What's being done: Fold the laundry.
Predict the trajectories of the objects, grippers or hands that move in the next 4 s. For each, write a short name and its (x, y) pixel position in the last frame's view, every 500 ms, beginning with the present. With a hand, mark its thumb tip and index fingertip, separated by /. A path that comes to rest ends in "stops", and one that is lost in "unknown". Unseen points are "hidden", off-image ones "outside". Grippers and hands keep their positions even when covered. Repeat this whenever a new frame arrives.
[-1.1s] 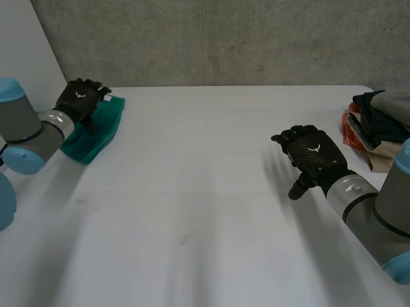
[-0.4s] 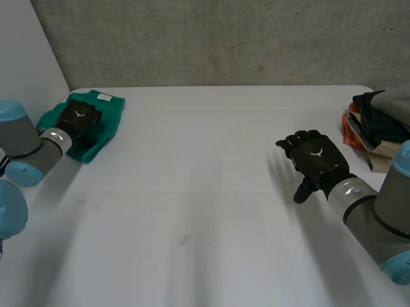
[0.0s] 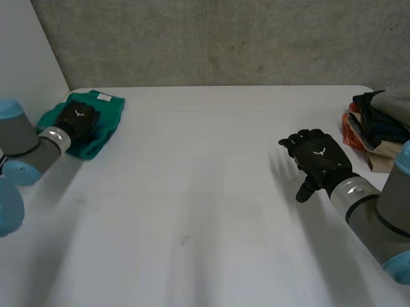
green towel: (86, 123) (97, 121) (97, 121) (97, 120) (98, 94) (197, 153) (213, 183) (211, 186) (210, 185)
left black-gloved robot hand: (90, 135)/(98, 116) (179, 35)/(177, 20) (84, 127)/(107, 86) (84, 129)/(95, 103) (90, 68)/(96, 50) (163, 106)/(171, 88) (150, 161)/(164, 118) (192, 232)/(207, 183) (214, 218)/(227, 184)
right black-gloved robot hand: (299, 200)/(279, 142) (315, 187)/(298, 129) (315, 194)/(297, 138) (318, 199)/(299, 144) (320, 198)/(301, 143) (329, 187)/(314, 130) (308, 199)/(280, 145) (276, 186)/(243, 142) (263, 171)/(239, 144)

